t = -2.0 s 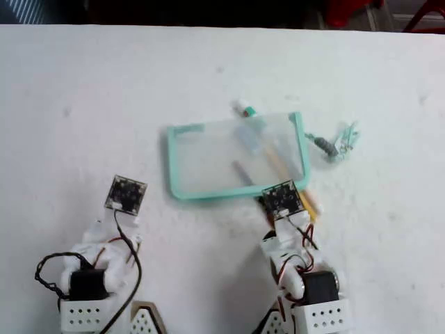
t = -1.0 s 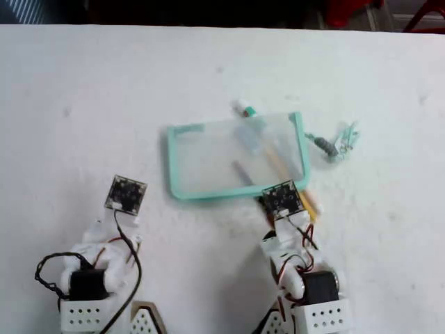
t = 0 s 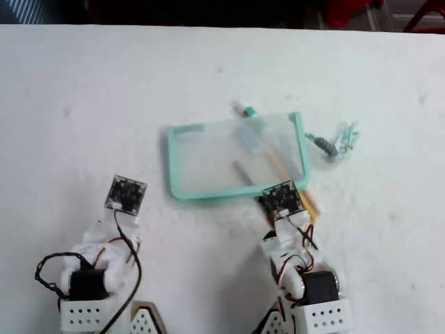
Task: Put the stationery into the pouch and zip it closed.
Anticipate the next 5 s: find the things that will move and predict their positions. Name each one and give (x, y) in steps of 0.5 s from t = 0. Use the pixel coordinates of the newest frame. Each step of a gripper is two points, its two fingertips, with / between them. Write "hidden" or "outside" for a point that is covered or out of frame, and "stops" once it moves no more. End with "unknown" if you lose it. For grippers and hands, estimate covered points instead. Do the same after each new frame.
left gripper: (125, 217)/(129, 219) (125, 217)/(129, 219) (125, 217)/(129, 219) (125, 217)/(129, 219) (125, 217)/(129, 219) (125, 217)/(129, 219) (123, 211)/(127, 212) (118, 195)/(122, 196) (106, 173)/(110, 174) (112, 164)/(115, 165) (115, 164)/(119, 165)
right gripper: (271, 202)/(275, 201) (271, 202)/(275, 201) (271, 202)/(275, 201) (271, 202)/(275, 201) (271, 202)/(275, 201) (271, 202)/(275, 201) (271, 202)/(275, 201) (271, 202)/(275, 201) (273, 201)/(277, 199) (271, 173)/(276, 171) (265, 151)/(281, 145)

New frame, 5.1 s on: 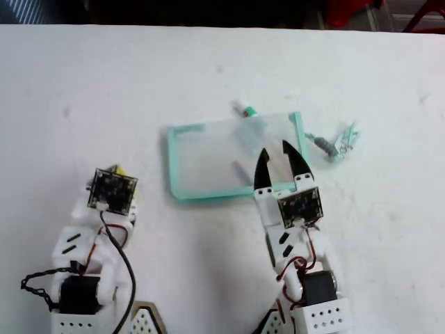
left gripper: (115, 164)/(119, 166) (116, 162)/(120, 164) (112, 151)/(115, 152) (143, 145)/(147, 147) (154, 146)/(158, 149) (153, 148)/(158, 150) (120, 149)/(128, 150) (106, 148)/(124, 151) (102, 148)/(127, 152) (103, 149)/(130, 154) (120, 151)/(144, 158)
right gripper: (264, 148)/(283, 140) (264, 165)/(284, 157) (269, 164)/(289, 157) (269, 164)/(290, 157) (269, 164)/(289, 157) (268, 165)/(288, 157) (269, 166)/(289, 159) (271, 167)/(292, 161) (275, 161)/(297, 155) (285, 147)/(308, 140) (293, 134)/(318, 126)

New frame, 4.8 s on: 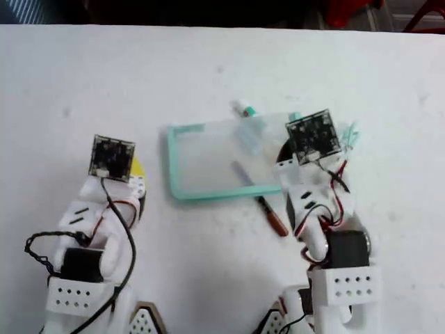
translucent zip pouch with teal trim: (238, 156) (238, 156) (238, 156) (238, 156) (236, 157) (235, 157) (234, 157) (234, 157) (233, 157) (229, 150) (221, 134)
left gripper: (106, 149)/(133, 155) (140, 153)/(161, 161) (141, 156)/(161, 164) (142, 157)/(161, 166) (142, 157)/(161, 166) (142, 157)/(161, 166) (142, 157)/(161, 166) (142, 157)/(161, 166) (142, 157)/(161, 166) (126, 151)/(160, 164) (89, 124)/(140, 136)
right gripper: (291, 136)/(314, 129) (296, 131)/(324, 121) (308, 134)/(330, 123) (309, 141)/(328, 129) (305, 148)/(321, 136) (306, 152)/(318, 141) (308, 149)/(316, 142) (309, 144)/(315, 139) (312, 131)/(318, 125) (299, 103)/(305, 97) (274, 67)/(280, 61)

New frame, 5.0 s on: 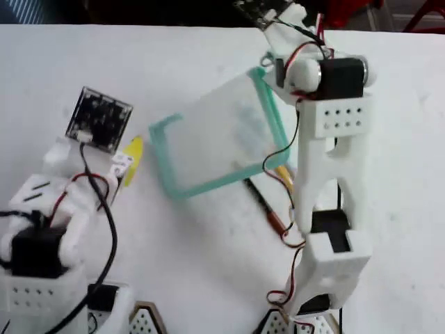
translucent zip pouch with teal trim: (221, 134) (227, 132) (212, 167) (219, 176) (226, 186) (233, 195) (222, 193) (212, 191) (208, 188) (208, 177) (200, 168)
left gripper: (89, 124)/(140, 136) (96, 132)/(150, 163) (133, 150)/(175, 192) (167, 161)/(197, 208) (202, 171)/(220, 224) (236, 181)/(243, 240) (214, 196)/(227, 253) (192, 211)/(210, 266) (199, 191)/(221, 240) (194, 167)/(213, 200) (180, 159)/(198, 185)
right gripper: (274, 67)/(280, 61) (229, 87)/(236, 81) (212, 153)/(218, 147) (228, 179)/(233, 173) (243, 205)/(248, 199) (259, 231)/(263, 225) (251, 221)/(256, 214) (244, 211)/(250, 202) (236, 195)/(242, 186) (215, 179)/(220, 171) (182, 163)/(188, 157)

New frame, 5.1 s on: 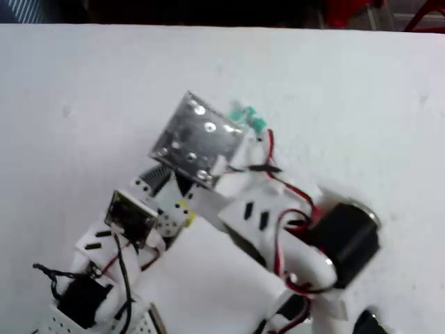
translucent zip pouch with teal trim: (198, 167) (176, 166) (166, 169) (163, 166) (163, 165) (162, 164) (161, 164) (158, 161) (153, 160) (157, 162) (165, 164)
left gripper: (177, 159)/(195, 183) (148, 162)/(183, 188) (146, 166)/(179, 181) (148, 164)/(163, 168) (149, 163)/(163, 167) (150, 163)/(163, 167) (150, 163)/(164, 167) (148, 161)/(161, 166) (145, 160)/(158, 164) (149, 163)/(163, 168) (159, 168)/(174, 176)
right gripper: (175, 160)/(181, 154) (162, 155)/(168, 150) (169, 144)/(175, 139) (174, 150)/(186, 136) (177, 161)/(203, 127) (178, 172)/(213, 125) (172, 189)/(194, 150) (163, 190)/(172, 173) (161, 185)/(169, 170) (165, 176)/(172, 164) (174, 164)/(179, 157)

